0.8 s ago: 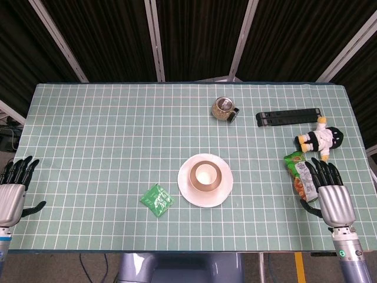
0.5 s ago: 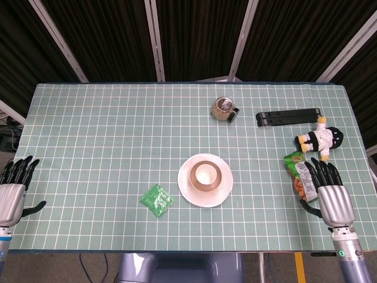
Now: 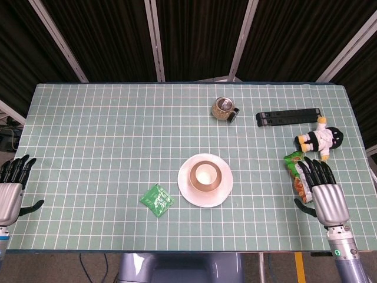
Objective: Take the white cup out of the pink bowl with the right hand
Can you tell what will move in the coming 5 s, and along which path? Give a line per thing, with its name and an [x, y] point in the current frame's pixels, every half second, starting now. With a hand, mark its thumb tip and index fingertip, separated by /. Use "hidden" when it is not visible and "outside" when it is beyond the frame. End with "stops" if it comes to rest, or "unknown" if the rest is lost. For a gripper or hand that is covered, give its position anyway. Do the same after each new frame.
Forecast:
white paper cup: [206, 175] [206, 175] [206, 175] [206, 175] [206, 175] [208, 172] [227, 163] [256, 161] [265, 169] stops
right robot hand: [295, 199]/[299, 162] [254, 193]/[254, 170] [226, 188]/[225, 174] [214, 188]/[214, 175] [211, 186]/[210, 178] [212, 183]/[212, 179] [228, 176]/[229, 172] [256, 173]/[257, 170] [264, 180]/[265, 177] [272, 185]/[274, 173] [284, 190]/[289, 162]

